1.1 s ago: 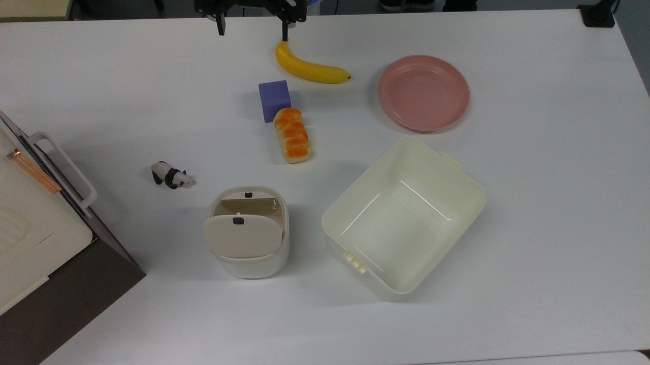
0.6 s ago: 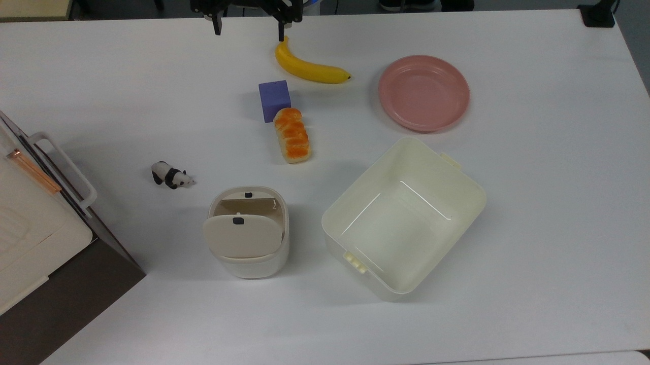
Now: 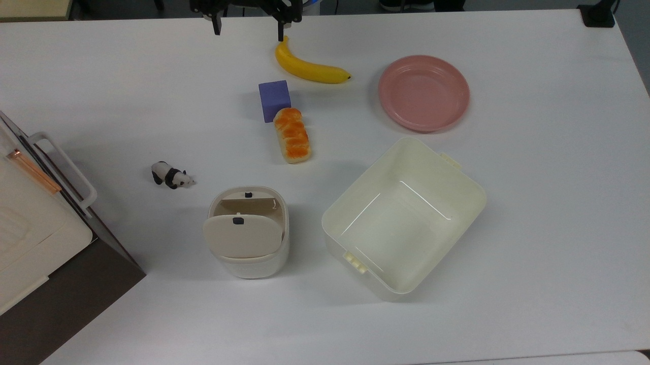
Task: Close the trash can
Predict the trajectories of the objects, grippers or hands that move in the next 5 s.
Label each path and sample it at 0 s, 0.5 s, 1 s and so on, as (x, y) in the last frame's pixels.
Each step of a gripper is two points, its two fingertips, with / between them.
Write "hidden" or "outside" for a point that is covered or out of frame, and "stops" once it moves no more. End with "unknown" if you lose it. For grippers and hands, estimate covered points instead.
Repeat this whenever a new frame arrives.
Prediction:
white trash can lid: (243, 236) (243, 236) (243, 236) (243, 236) (243, 236) (243, 236) (243, 236) (243, 236) (243, 236) (243, 234) (245, 222)
gripper: (222, 32)/(280, 38) (225, 34)/(278, 39) (249, 41)/(256, 42) (253, 42)/(253, 42) (246, 93)/(247, 93) (227, 160)/(227, 160) (221, 203)/(221, 203) (228, 225)/(229, 225) (229, 227)/(229, 227) (230, 227)/(231, 227) (238, 203)/(238, 203)

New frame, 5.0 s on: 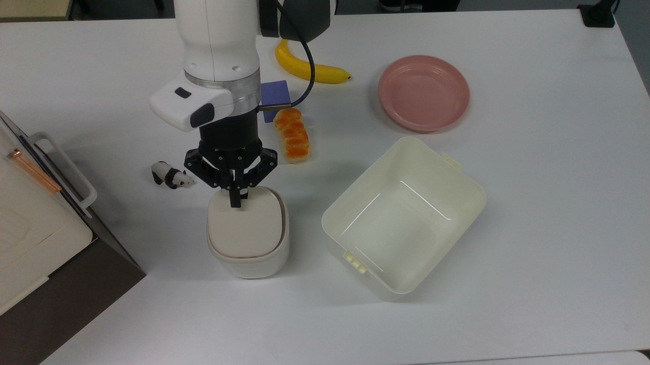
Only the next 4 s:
gripper: (237, 205)/(238, 205) (245, 204)/(245, 204) (247, 207)/(247, 207) (248, 175)/(249, 175) (250, 89)/(251, 89) (259, 46)/(279, 45) (238, 31)/(295, 30) (233, 32)/(291, 32) (228, 35)/(286, 39)

